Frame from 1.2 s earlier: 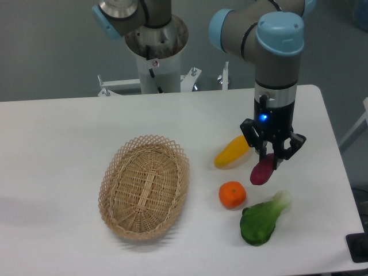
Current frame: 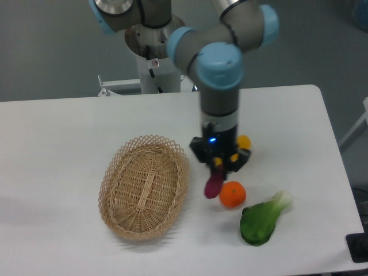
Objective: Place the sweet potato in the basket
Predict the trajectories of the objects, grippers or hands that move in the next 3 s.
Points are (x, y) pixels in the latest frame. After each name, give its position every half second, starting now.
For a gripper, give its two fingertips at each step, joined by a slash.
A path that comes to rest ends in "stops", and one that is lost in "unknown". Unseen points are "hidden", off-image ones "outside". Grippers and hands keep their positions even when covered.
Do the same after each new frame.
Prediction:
purple sweet potato: (215, 182) (167, 188) (151, 190) (147, 188) (145, 185) stops
gripper: (229, 176)/(215, 173) (175, 183)/(164, 179) (160, 186)/(150, 181) (169, 189)/(143, 177) (200, 200)/(167, 193) (274, 181)/(235, 178) (326, 143)/(289, 130)

